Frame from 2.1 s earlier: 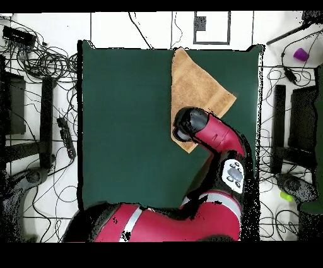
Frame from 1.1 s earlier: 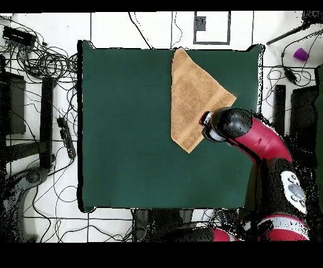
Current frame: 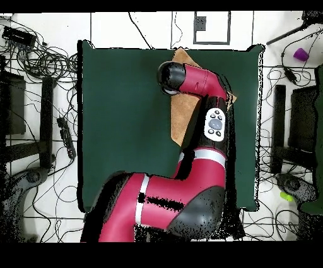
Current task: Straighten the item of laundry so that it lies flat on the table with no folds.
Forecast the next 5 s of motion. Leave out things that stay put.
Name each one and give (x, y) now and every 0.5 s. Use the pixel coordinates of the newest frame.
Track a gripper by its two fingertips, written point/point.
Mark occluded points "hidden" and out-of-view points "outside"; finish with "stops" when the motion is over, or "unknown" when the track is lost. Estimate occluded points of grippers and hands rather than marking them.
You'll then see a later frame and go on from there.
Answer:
tan towel: (197, 100) (197, 97) (197, 94) (197, 94) (197, 94) (197, 93) (197, 93) (197, 93) (198, 94) (200, 99) (205, 103)
gripper: (171, 77)/(180, 80) (173, 71)/(182, 73) (175, 68)/(184, 70) (175, 67)/(184, 70) (175, 67)/(184, 70) (176, 66)/(185, 70) (183, 68)/(183, 68) (183, 68)/(183, 68) (183, 69)/(183, 69) (191, 74)/(191, 74) (211, 82)/(211, 82)

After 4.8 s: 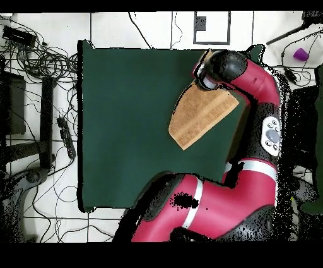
tan towel: (203, 102) (208, 103) (205, 104) (204, 103) (205, 104) (205, 108) (207, 109) stops
gripper: (200, 78)/(200, 78) (218, 82)/(218, 82) (214, 82)/(214, 82) (207, 80)/(207, 80) (209, 82)/(209, 82) (220, 95)/(220, 95) (228, 99)/(228, 99) (224, 100)/(224, 100) (222, 101)/(224, 101) (218, 99)/(227, 102) (214, 94)/(223, 97)

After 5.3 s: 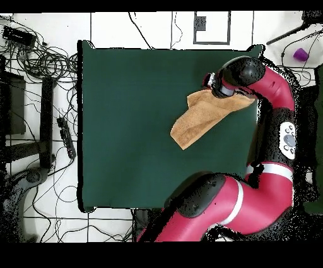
gripper: (205, 87)/(214, 90) (194, 76)/(201, 81) (194, 74)/(200, 80) (188, 75)/(195, 81) (175, 80)/(181, 86) (168, 81)/(175, 87) (174, 80)/(182, 85) (187, 83)/(194, 89) (188, 85)/(196, 91) stops

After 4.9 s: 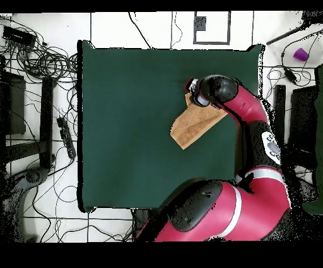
tan towel: (206, 110) (206, 110) (206, 110) (206, 110) (206, 109) (204, 105) (200, 91) (197, 84) (197, 83) stops
gripper: (188, 87)/(196, 92) (188, 87)/(196, 92) (188, 87)/(196, 92) (194, 90)/(194, 90) (194, 89)/(194, 89) (192, 80)/(192, 80) (184, 55)/(184, 55) (184, 47)/(184, 47) stops

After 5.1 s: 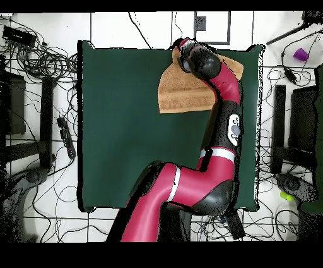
tan towel: (197, 81) (198, 81) (199, 83) (200, 83) (202, 79) (203, 71) (204, 66) stops
gripper: (184, 45)/(184, 45) (185, 45)/(185, 45) (187, 52)/(187, 52) (196, 54)/(196, 54) (196, 49)/(196, 49) (207, 32)/(207, 32) (208, 27)/(208, 27) (207, 27)/(207, 27) (207, 27)/(207, 27) (206, 28)/(206, 28) (204, 30)/(204, 30)

